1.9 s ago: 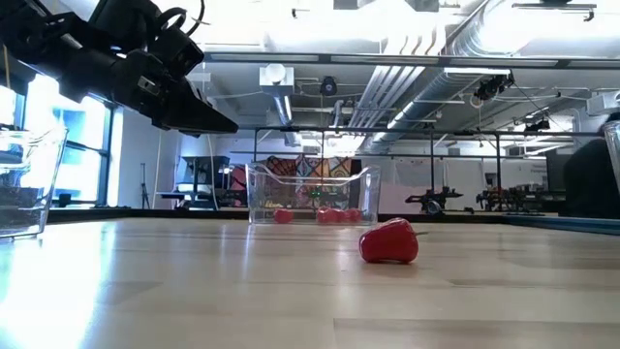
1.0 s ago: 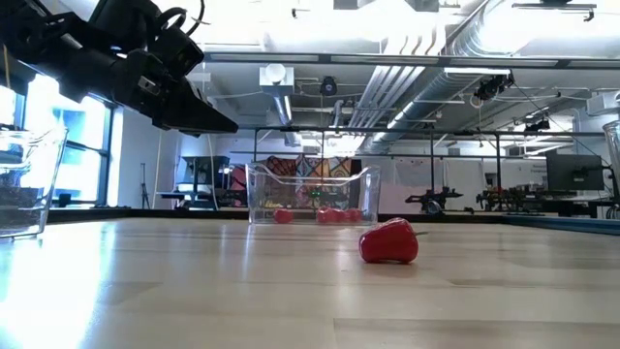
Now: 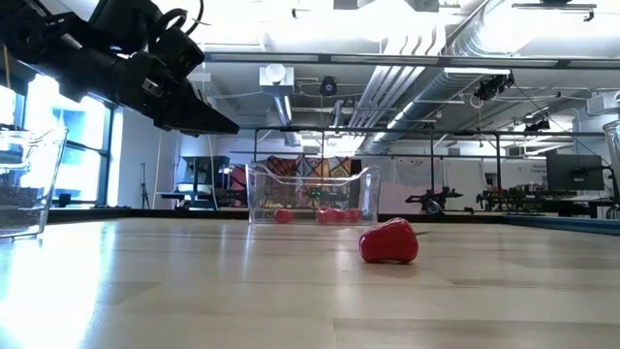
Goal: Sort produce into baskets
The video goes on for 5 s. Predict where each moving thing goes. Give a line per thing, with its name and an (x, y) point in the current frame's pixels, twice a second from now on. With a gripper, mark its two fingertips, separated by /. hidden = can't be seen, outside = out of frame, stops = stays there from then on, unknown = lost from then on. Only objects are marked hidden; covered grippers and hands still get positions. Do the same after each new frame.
red bell pepper: (388, 241) (388, 241) (388, 241) (388, 241) (388, 241) (388, 241) (358, 211) (330, 176) (315, 143) (320, 184) (327, 204)
robot's left gripper: (237, 130)/(237, 130) (237, 130)/(237, 130) (237, 130)/(237, 130) (236, 132)/(236, 132) (236, 132)/(236, 132) (236, 132)/(236, 132) (236, 132)/(236, 132) (224, 106)/(224, 106) (225, 107)/(225, 107) (224, 110)/(224, 110) (224, 113)/(224, 113)
robot's right gripper: outside outside outside (552, 44)/(535, 76) (444, 174)/(428, 195) (415, 235)/(399, 237) (394, 246)/(388, 245) (333, 177)/(334, 178) (316, 136)/(319, 136) (321, 183)/(324, 183) (329, 199)/(332, 199)

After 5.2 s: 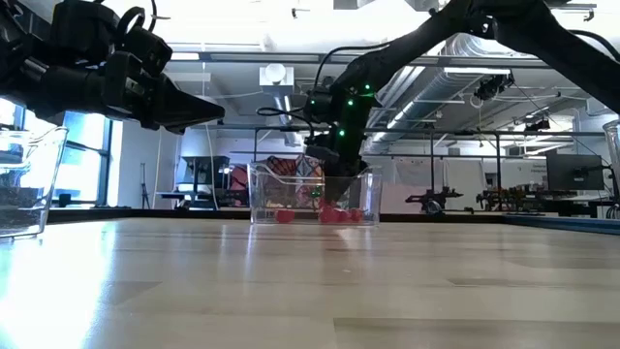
red bell pepper: (327, 207) (321, 210) (304, 214) stops
robot's left gripper: (224, 113)/(224, 113) (224, 112)/(224, 112) (222, 118)/(222, 118) (218, 105)/(218, 105) (198, 100)/(198, 100) (186, 101)/(186, 101) (168, 94)/(168, 94) (166, 92)/(166, 92) (167, 99)/(167, 99) (168, 105)/(168, 105) (168, 105)/(168, 105)
robot's right gripper: (329, 203)/(332, 203) (325, 195)/(335, 195) (326, 170)/(327, 170) (360, 143)/(360, 143) (408, 128)/(408, 128) (440, 122)/(440, 122) (464, 113)/(464, 113) (471, 107)/(471, 107) (470, 115)/(470, 115) stops

